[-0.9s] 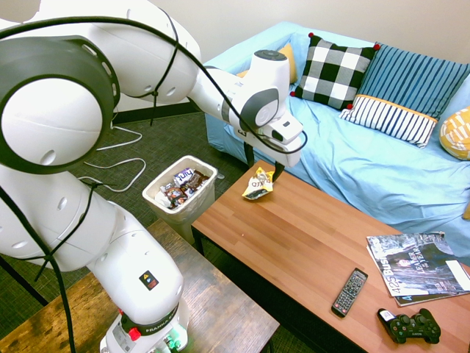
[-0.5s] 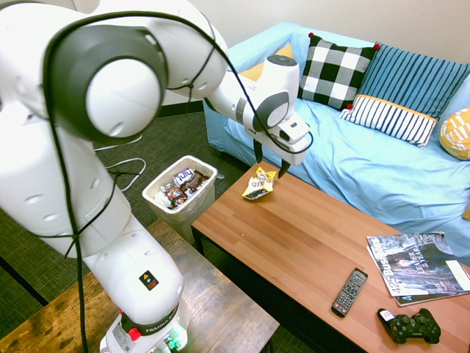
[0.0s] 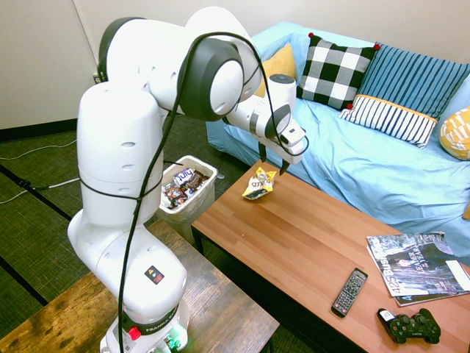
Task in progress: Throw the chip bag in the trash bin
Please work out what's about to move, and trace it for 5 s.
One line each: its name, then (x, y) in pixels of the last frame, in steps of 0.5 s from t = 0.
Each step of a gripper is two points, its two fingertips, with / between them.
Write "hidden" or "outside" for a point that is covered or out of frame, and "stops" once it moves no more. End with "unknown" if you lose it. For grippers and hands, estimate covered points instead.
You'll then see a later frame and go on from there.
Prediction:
yellow chip bag: (258, 184) (258, 184) (258, 184) (259, 184) (259, 184) (260, 178) (231, 156) (190, 163) (179, 169) (175, 173) (181, 178)
gripper: (281, 173)/(265, 160) (276, 173)/(261, 162) (271, 178)/(256, 168) (269, 184)/(255, 175) (268, 185)/(258, 177) (267, 179)/(263, 175) (242, 152)/(241, 152) (196, 158)/(196, 158) (178, 169)/(178, 169) (179, 168)/(176, 168) (183, 166)/(174, 164)

